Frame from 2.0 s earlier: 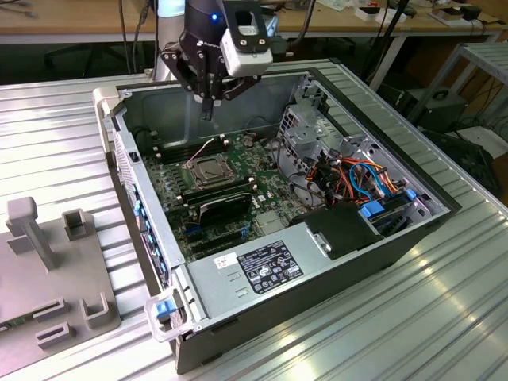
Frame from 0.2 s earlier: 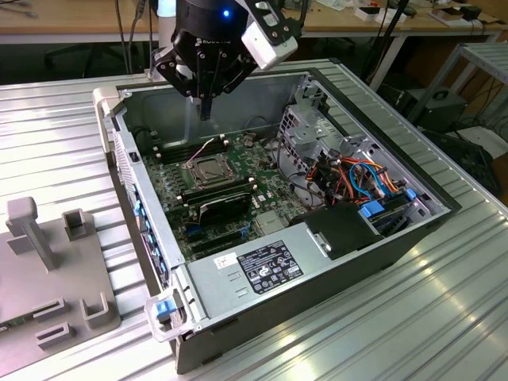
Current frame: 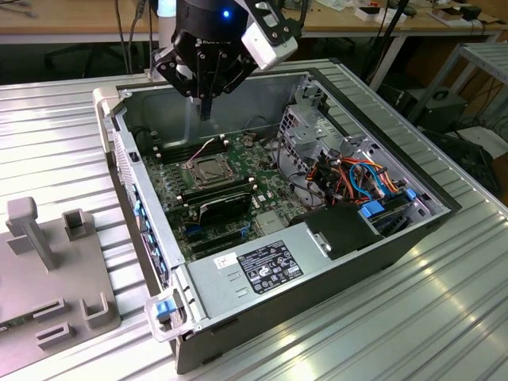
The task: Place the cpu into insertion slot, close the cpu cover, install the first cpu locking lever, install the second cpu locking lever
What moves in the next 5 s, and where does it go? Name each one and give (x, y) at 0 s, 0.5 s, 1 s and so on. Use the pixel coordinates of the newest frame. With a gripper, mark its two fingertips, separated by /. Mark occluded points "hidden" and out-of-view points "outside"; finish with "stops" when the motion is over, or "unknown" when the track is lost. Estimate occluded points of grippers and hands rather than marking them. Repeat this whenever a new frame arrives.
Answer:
gripper: (203, 116)/(202, 116) (209, 117)/(209, 117) (208, 116)/(208, 116) (208, 119)/(208, 119) (208, 123)/(208, 123) (208, 127)/(208, 127) (207, 132)/(207, 132) (205, 134)/(205, 135) (204, 136)/(203, 136) (204, 146)/(203, 146) (203, 149)/(202, 149)

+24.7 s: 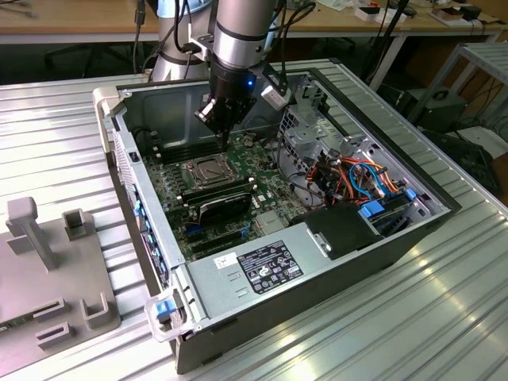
gripper: (221, 142)/(221, 142) (221, 142)/(221, 142) (221, 142)/(221, 142) (221, 139)/(221, 139) (222, 137)/(221, 137) (221, 137)/(221, 137) (222, 138)/(222, 138) (226, 145)/(226, 145) (230, 152)/(230, 152) (232, 156)/(232, 156) (232, 156)/(232, 156)

